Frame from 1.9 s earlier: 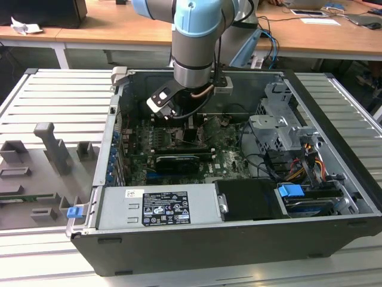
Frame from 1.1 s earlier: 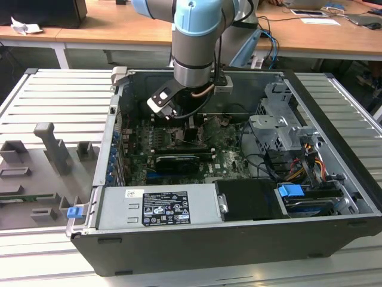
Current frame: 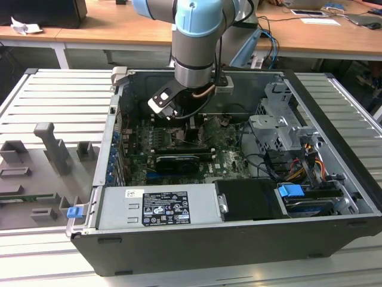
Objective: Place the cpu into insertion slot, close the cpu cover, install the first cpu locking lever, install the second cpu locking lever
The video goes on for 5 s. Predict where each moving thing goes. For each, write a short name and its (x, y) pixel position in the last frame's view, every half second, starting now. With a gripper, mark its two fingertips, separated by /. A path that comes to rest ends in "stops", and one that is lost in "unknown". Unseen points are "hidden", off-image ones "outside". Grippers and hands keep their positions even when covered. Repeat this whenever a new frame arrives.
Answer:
gripper: (189, 147)/(187, 134) (189, 147)/(187, 133) (189, 147)/(187, 132) (189, 146)/(187, 131) (189, 142)/(187, 134) (188, 138)/(188, 138) (188, 138)/(188, 137) stops

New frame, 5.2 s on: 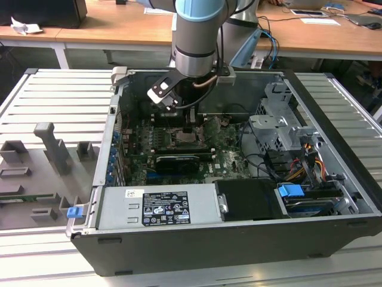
gripper: (188, 134)/(188, 134) (188, 131)/(188, 131) (189, 128)/(189, 128) (189, 126)/(189, 126) (189, 124)/(189, 124) (191, 123)/(191, 123) (199, 123)/(199, 122) (204, 122)/(204, 121) (208, 121)/(208, 121) (211, 121)/(211, 120) (214, 120)/(214, 120)

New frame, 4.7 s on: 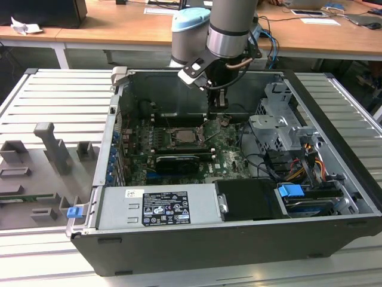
gripper: (213, 120)/(212, 120) (215, 121)/(215, 121) (217, 122)/(217, 121) (220, 122)/(220, 122) (228, 122)/(228, 122) (231, 125)/(230, 125) (229, 126)/(229, 126) (224, 126)/(224, 126) (222, 126)/(222, 126) stops

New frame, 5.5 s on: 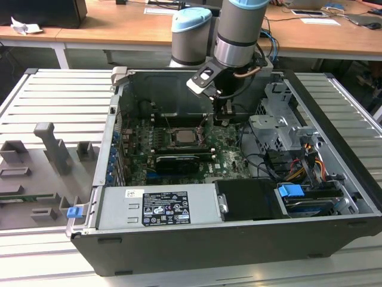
metal CPU cover frame: (205, 127) (204, 127) (204, 127) (204, 127) (204, 127) (202, 127) (199, 127) (192, 132) (186, 136) stops
gripper: (218, 126)/(218, 126) (217, 127)/(217, 126) (216, 127)/(216, 126) (216, 127)/(216, 126) (215, 127)/(215, 126) (212, 127)/(212, 127) (208, 127)/(208, 127) (204, 128)/(204, 127) (198, 130)/(198, 130) (194, 132)/(194, 131) (190, 132)/(190, 132)

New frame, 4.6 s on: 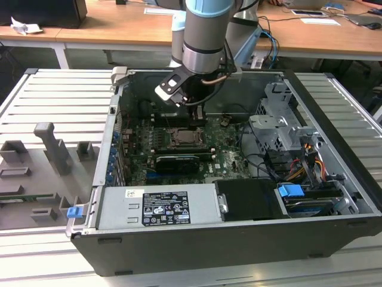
gripper: (193, 132)/(193, 132) (189, 132)/(189, 132) (187, 132)/(187, 132) (185, 132)/(185, 132) (185, 132)/(185, 132) (185, 132)/(185, 131) (185, 131)/(185, 131) (185, 130)/(185, 130) (185, 129)/(185, 128) (185, 124)/(185, 124) (186, 123)/(186, 123)

